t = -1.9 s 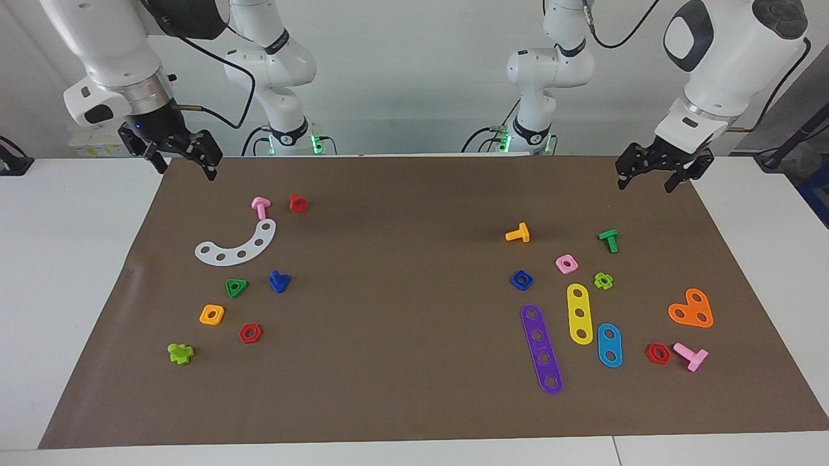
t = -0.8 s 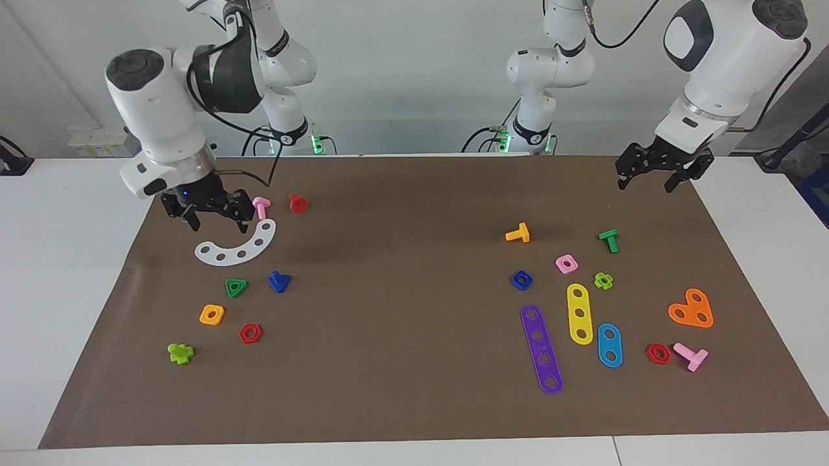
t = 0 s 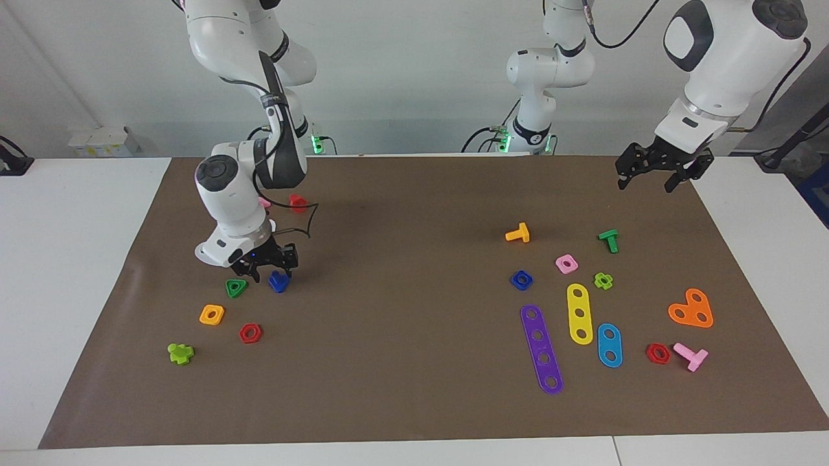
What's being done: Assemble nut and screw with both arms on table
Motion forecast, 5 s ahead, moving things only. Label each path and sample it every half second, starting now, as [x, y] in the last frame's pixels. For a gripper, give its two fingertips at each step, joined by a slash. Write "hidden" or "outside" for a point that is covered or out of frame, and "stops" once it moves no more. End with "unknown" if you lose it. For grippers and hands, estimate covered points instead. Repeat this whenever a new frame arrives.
blue screw: [278, 281] [278, 281] [278, 281] [285, 280] [336, 262] [395, 271] [424, 276] stops
robot's left gripper: [624, 185]/[668, 188] [624, 185]/[668, 188] [624, 185]/[668, 188] [624, 185]/[668, 188] [624, 185]/[668, 188] [624, 185]/[668, 188] [624, 185]/[668, 188] [623, 185]/[666, 188] [617, 186]/[661, 189] [582, 205]/[624, 206] [536, 244]/[574, 246]
robot's right gripper: [258, 279]/[288, 275] [268, 279]/[287, 276] [273, 280]/[280, 279] [274, 276]/[282, 276] [332, 257]/[340, 257] [404, 263]/[412, 264] [422, 275]/[429, 277] [404, 267]/[434, 274] [321, 258]/[361, 268] [202, 223]/[246, 231] [158, 175]/[204, 181]

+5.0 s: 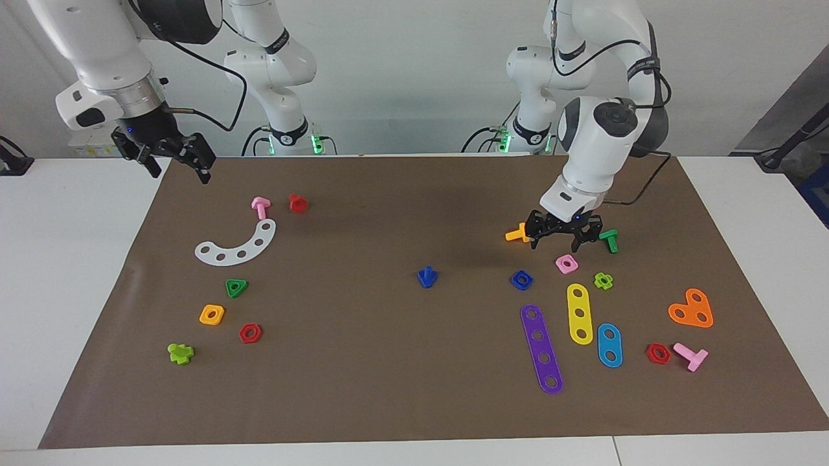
blue square nut: [521, 280] [521, 280] [521, 280] [521, 280] [524, 280] [523, 278] [500, 273] [459, 265] [438, 265] [431, 268] [428, 267]
robot's left gripper: [535, 246]/[572, 249] [510, 273]/[543, 280] [513, 274]/[543, 286] [512, 275]/[540, 287] [515, 277]/[536, 287] [516, 276]/[532, 284] [497, 273]/[515, 278] [450, 264]/[468, 264] [425, 267]/[443, 266] [422, 268]/[439, 267] [418, 266]/[436, 265]
robot's right gripper: [159, 174]/[205, 180] [172, 175]/[218, 179] stops

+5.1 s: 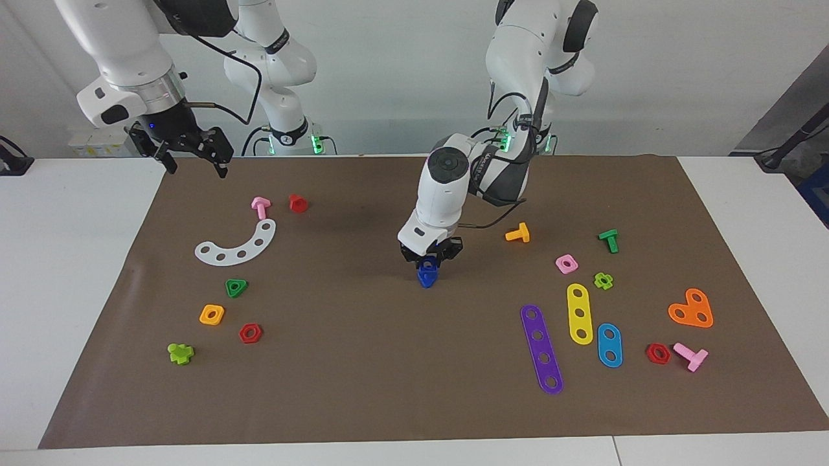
robot's left gripper: [418, 266]/[436, 265] [420, 267]/[437, 266] [421, 268]/[439, 267] [419, 269]/[436, 268] [413, 270]/[442, 268] [423, 265]/[456, 262] [527, 254]/[564, 251] [606, 221]/[645, 216] [626, 199]/[667, 193] [639, 196]/[682, 194] [611, 198]/[653, 197]

